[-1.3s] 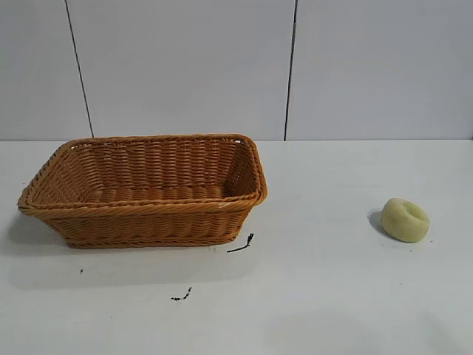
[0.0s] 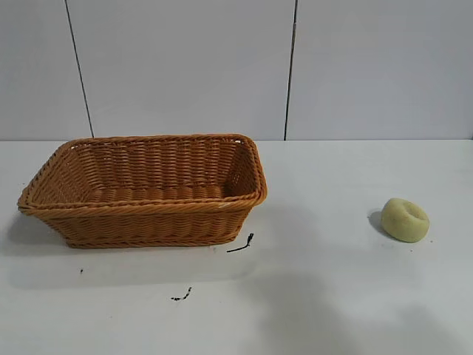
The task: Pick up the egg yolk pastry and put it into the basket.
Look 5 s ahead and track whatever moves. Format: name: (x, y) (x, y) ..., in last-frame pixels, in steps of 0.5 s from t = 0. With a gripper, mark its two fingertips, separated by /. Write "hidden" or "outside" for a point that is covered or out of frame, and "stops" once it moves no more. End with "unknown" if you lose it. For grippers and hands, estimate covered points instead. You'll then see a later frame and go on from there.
yellow egg yolk pastry: (405, 220) (405, 220) (405, 220) (405, 220) (405, 220) (405, 220) (405, 220) (404, 218) (404, 217) (404, 162) (405, 103)
black robot gripper: outside (450, 148)/(472, 144) (401, 183)/(458, 179) (376, 212)/(446, 207) (373, 221)/(441, 217) (373, 223)/(441, 218) (381, 226)/(437, 221) (401, 226)/(426, 221) (403, 226)/(423, 220) (405, 170)/(424, 162) (406, 110)/(426, 99)

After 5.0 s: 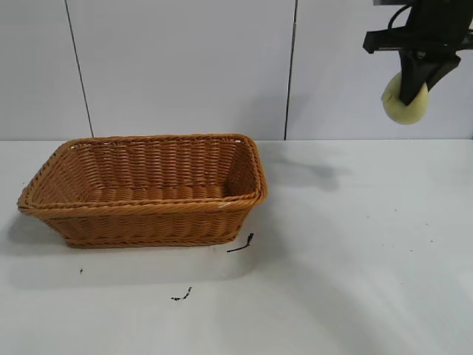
yellow egg yolk pastry: (405, 98) (321, 91) (255, 105) (214, 148) (173, 192) (171, 191) stops
black robot gripper: (406, 105)/(426, 94) (324, 99)/(342, 86) (256, 112)/(277, 97) (209, 152)/(240, 137) (163, 192)/(203, 177) (254, 153)/(305, 142) (346, 114)/(406, 108) outside outside outside outside

